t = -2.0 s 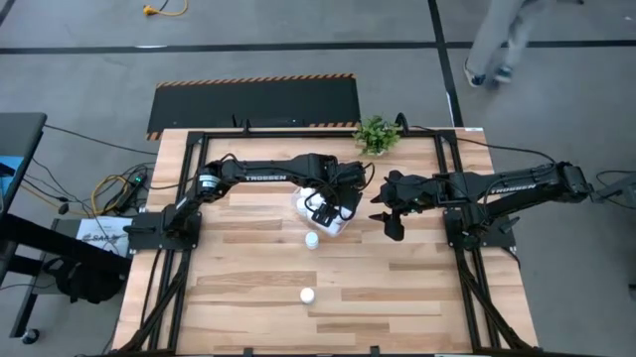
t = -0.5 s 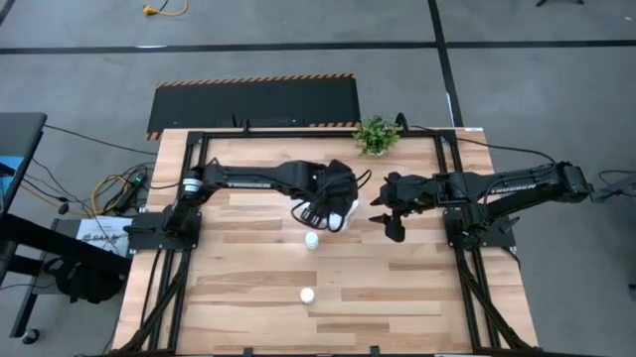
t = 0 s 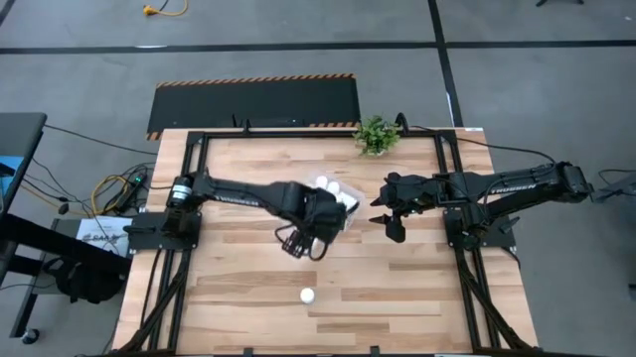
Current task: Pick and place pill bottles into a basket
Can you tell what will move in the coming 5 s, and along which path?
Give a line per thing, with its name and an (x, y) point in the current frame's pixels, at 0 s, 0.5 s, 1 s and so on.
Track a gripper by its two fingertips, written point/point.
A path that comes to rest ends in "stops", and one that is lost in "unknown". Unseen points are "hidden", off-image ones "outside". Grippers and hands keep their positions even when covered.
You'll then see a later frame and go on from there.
robot's left gripper: (321, 222)/(312, 237) (320, 235)/(312, 250) (321, 234)/(312, 251) (319, 233)/(310, 249) (318, 231)/(309, 247) (318, 232)/(309, 246) (317, 235)/(312, 243) (316, 236)/(311, 244) (317, 224)/(312, 233) (334, 195)/(329, 205) (344, 191)/(339, 199)

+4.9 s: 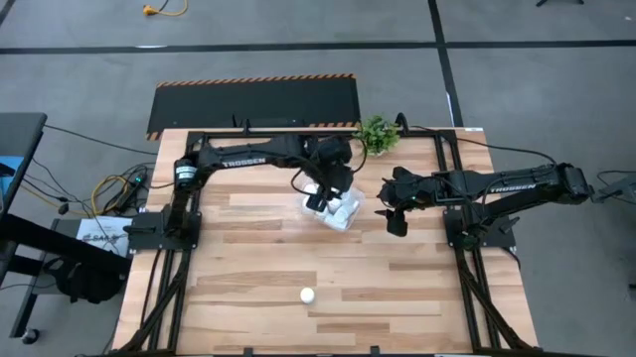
robot's left gripper: (346, 188)/(341, 197) (349, 193)/(345, 201) (351, 192)/(345, 202) (346, 192)/(339, 205) (328, 208)/(321, 222) (314, 243)/(305, 257) (310, 282)/(298, 295) (314, 299)/(303, 313) (311, 292)/(300, 307) (315, 287)/(302, 307) (316, 288)/(303, 308)
robot's right gripper: (375, 212)/(377, 198) (376, 211)/(378, 198) (376, 212)/(378, 198) (376, 212)/(378, 198) (376, 212)/(378, 198) (376, 242)/(374, 227) (388, 277)/(380, 261) stops

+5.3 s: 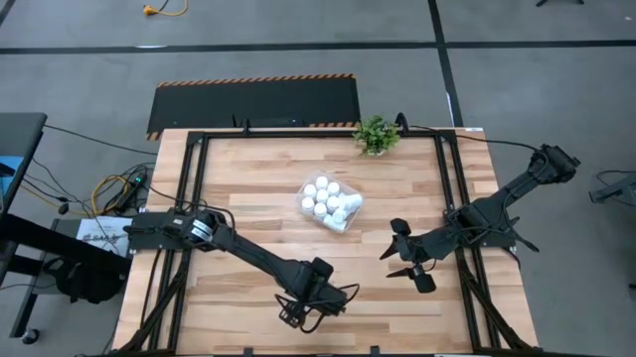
robot's left gripper: (315, 288)/(302, 308) (310, 289)/(297, 309) (309, 291)/(300, 304) (312, 294)/(304, 304) (310, 285)/(302, 295) (321, 240)/(313, 250) (328, 199)/(324, 211) (330, 201)/(327, 211) (329, 207)/(326, 217) stops
robot's right gripper: (387, 276)/(380, 260) (386, 275)/(380, 259) (385, 274)/(379, 257) (384, 273)/(379, 257) (384, 273)/(379, 257) (383, 270)/(378, 254) (376, 250)/(373, 234) (372, 230)/(372, 215) stops

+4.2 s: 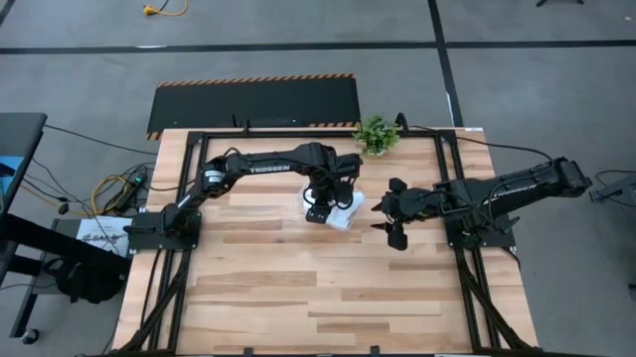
robot's left gripper: (330, 207)/(326, 217) (330, 209)/(325, 220) (330, 204)/(326, 216) (329, 201)/(325, 214) (326, 196)/(321, 212) (321, 181)/(318, 199) (314, 205)/(309, 225) (287, 216)/(283, 234) (282, 223)/(279, 240) (267, 229)/(259, 248) (256, 241)/(245, 259)
robot's right gripper: (371, 225)/(372, 211) (371, 226)/(372, 211) (371, 226)/(372, 211) (371, 228)/(372, 213) (371, 228)/(372, 213) (371, 227)/(371, 212) (371, 228)/(371, 213) (385, 232)/(385, 217) (408, 221)/(407, 207) (407, 228)/(404, 213) (402, 230)/(401, 216)

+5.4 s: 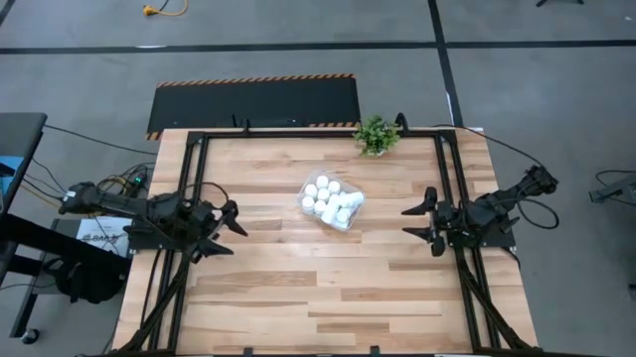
robot's left gripper: (246, 236)/(233, 253) (247, 228)/(237, 244) (249, 224)/(241, 241) stops
robot's right gripper: (402, 229)/(401, 214) (403, 232)/(401, 217) (404, 234)/(401, 220) (408, 245)/(403, 232) stops

